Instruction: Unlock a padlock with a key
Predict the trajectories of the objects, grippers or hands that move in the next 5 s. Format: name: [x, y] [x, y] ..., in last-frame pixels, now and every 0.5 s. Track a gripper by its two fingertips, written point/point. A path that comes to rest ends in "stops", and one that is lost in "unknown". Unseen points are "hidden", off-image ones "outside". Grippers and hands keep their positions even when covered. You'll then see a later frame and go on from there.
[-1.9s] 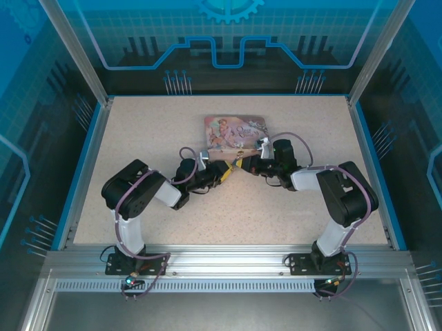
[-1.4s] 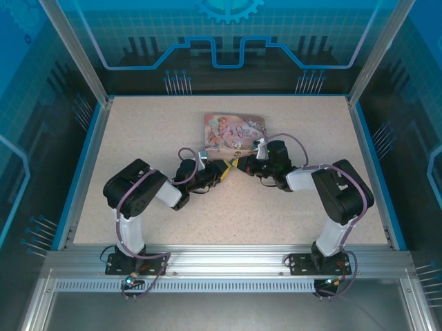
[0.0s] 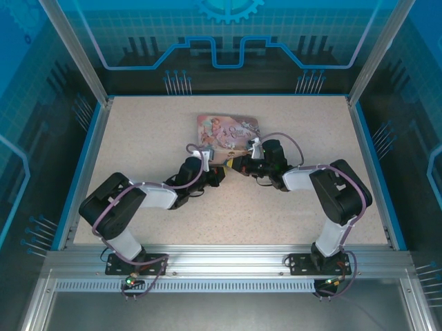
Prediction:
robot's left gripper: [224, 167]/[224, 167] [224, 169]/[224, 169] [224, 170]/[224, 170] [224, 171]/[225, 172] [219, 167]/[232, 175] [203, 154]/[216, 155] [208, 165]/[218, 163] [209, 167]/[219, 164] [207, 165]/[216, 163] [195, 151]/[208, 147] [197, 133]/[211, 130]
robot's right gripper: [230, 163]/[230, 163] [230, 165]/[230, 165] [231, 164]/[231, 164] [231, 165]/[231, 165] [228, 162]/[228, 162] [229, 166]/[229, 166] [229, 169]/[229, 169] [230, 171]/[234, 171] [237, 172]/[244, 173] [231, 168]/[236, 169] [229, 167]/[232, 168]

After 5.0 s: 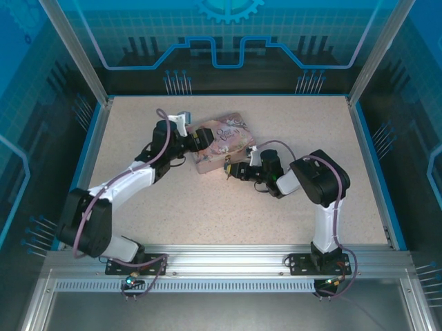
small blue padlock: [227, 165] [226, 165] [226, 165] [226, 164] [230, 162] [236, 157] [241, 153] [244, 150] [246, 148] [249, 149] [252, 156]
small metal keys: [228, 176] [227, 175] [226, 175] [226, 173] [227, 171] [231, 167] [235, 162] [240, 159] [243, 156] [246, 157] [250, 165]
robot's left gripper: [196, 133]/[211, 130] [203, 140]/[217, 138] [204, 139]/[217, 137] [206, 140]/[219, 138] [210, 144]/[224, 143] [213, 145]/[227, 145] [217, 147]/[231, 149] [220, 147]/[234, 149] [221, 147]/[235, 149] [222, 148]/[236, 150] [210, 146]/[229, 147]
robot's right gripper: [229, 167]/[232, 168] [228, 165]/[232, 166] [228, 165]/[231, 166] [229, 165]/[229, 165] [234, 163]/[234, 163] [241, 159]/[241, 159] [245, 155]/[245, 155] [248, 150]/[248, 150] [250, 149]/[250, 149] [259, 140]/[259, 140] [265, 137]/[265, 137]

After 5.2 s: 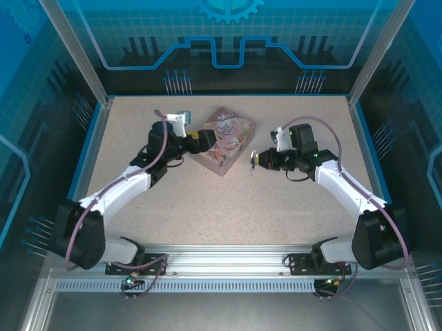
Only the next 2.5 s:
small blue padlock: [253, 159] [255, 197] [263, 196] stops
small metal keys: [252, 169] [254, 206] [259, 206] stops
robot's left gripper: [195, 131]/[214, 130] [185, 137]/[204, 135] [172, 136]/[192, 133] [135, 147]/[161, 143] [131, 166]/[155, 163] [143, 157]/[165, 156]
robot's right gripper: [259, 161]/[259, 161] [259, 198]/[260, 199] [268, 182]/[278, 186] [308, 153]/[334, 159] [300, 160]/[323, 163] [288, 155]/[311, 154]

